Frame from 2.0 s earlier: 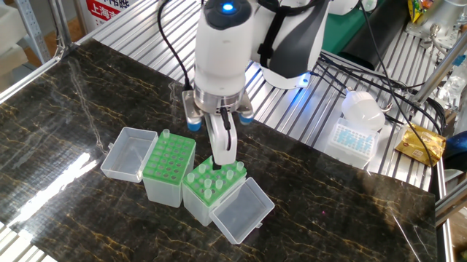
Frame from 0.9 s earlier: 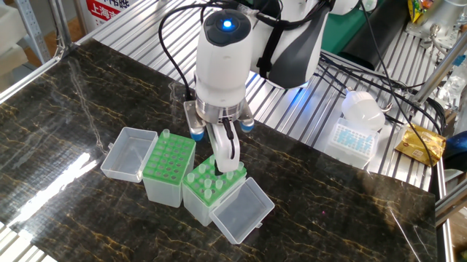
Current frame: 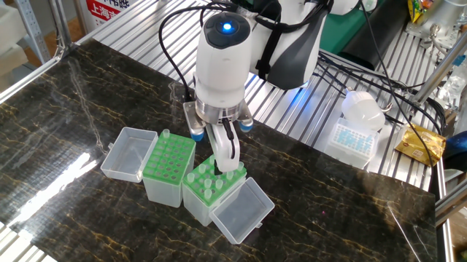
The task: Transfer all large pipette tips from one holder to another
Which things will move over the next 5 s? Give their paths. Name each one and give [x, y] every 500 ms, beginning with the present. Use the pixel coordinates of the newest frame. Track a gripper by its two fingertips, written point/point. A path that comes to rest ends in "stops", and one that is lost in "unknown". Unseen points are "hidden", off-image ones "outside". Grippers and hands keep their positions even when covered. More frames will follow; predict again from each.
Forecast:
clear tip box with green rack: [225, 199] [225, 199] [225, 199] [221, 196] [221, 196] [221, 196] [223, 198] [222, 197] [221, 195] [220, 193] [220, 189]
large translucent pipette tip: hidden hidden hidden hidden hidden [212, 170] [212, 171] [211, 168] [209, 162] [206, 155] [201, 146]
gripper: [210, 143]/[219, 172] [209, 143]/[219, 172] [209, 143]/[219, 172] [209, 143]/[219, 172] [209, 143]/[219, 172] [214, 156]/[214, 158] [216, 157]/[217, 159] [214, 154]/[215, 157] [212, 147]/[213, 149] [209, 137]/[210, 139] [204, 129]/[205, 131]

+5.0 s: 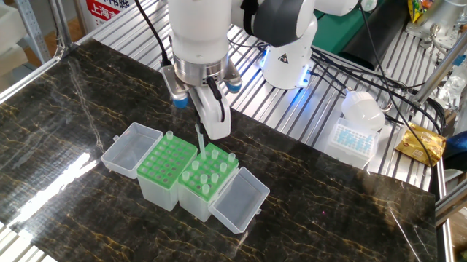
large translucent pipette tip: [201, 146] [201, 144] [202, 145] [202, 146] [201, 145] [201, 142] [201, 128] [195, 122] [182, 122] [170, 123] [162, 124]
gripper: [203, 128]/[204, 130] [202, 127]/[203, 129] [203, 127]/[204, 129] [202, 129]/[203, 131] [203, 128]/[204, 130] [204, 118]/[205, 120] [204, 108]/[205, 110] [197, 101]/[198, 103] [185, 101]/[187, 103] [170, 103]/[172, 105] [159, 104]/[161, 106]

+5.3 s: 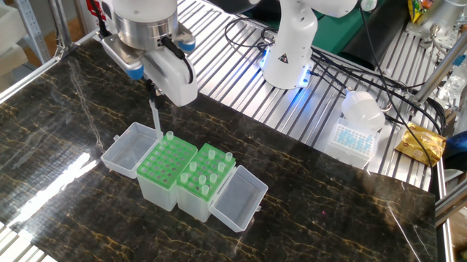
large translucent pipette tip: [157, 124] [155, 124] [156, 123] [157, 122] [157, 123] [157, 126] [158, 130] [160, 135] [160, 139] [161, 140] [164, 153]
gripper: [157, 104]/[159, 106] [155, 104]/[157, 106] [155, 105]/[157, 107] [158, 101]/[160, 103] [158, 103]/[160, 105] [157, 107]/[159, 109] [157, 110]/[159, 112] [160, 116]/[162, 118] [160, 122]/[162, 124] stops

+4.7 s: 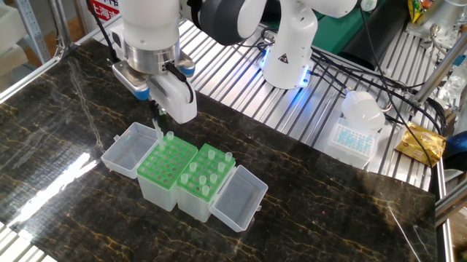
large translucent pipette tip: [161, 140] [166, 162] stops
gripper: [160, 123]/[162, 124] [160, 123]/[162, 124] [160, 123]/[162, 124] [154, 113]/[178, 136] [163, 119]/[190, 141] [165, 127]/[196, 146] [168, 134]/[200, 154] [172, 140]/[203, 159] [173, 143]/[204, 162] [174, 149]/[205, 167] [175, 152]/[206, 170]

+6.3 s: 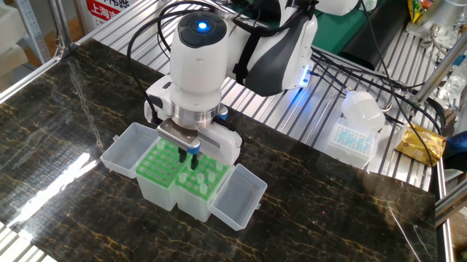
clear tip box with green rack: [152, 164] [150, 164] [150, 164] [148, 162] [146, 161] [143, 160] stops
large translucent pipette tip: [166, 161] [164, 160] [164, 160] [158, 157] [151, 154] [144, 150] [138, 147] stops
gripper: [175, 154]/[206, 172] [175, 154]/[206, 172] [176, 155]/[204, 171] [196, 159]/[197, 160] [200, 155]/[200, 155] [200, 156]/[200, 156] [200, 156]/[200, 156] [200, 156]/[200, 156] [200, 156]/[200, 156] [179, 143]/[210, 163] [162, 134]/[193, 153]

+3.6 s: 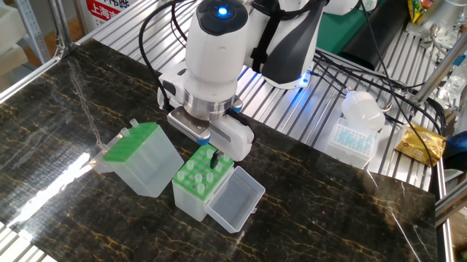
gripper: [200, 156]/[200, 156] [188, 148]/[211, 164] [169, 137]/[200, 157] [149, 130]/[181, 148] [140, 130]/[172, 146] [130, 134]/[163, 148] [131, 141]/[163, 154] [130, 144]/[162, 157] [132, 148]/[163, 160] [140, 150]/[171, 163] [148, 152]/[178, 165]

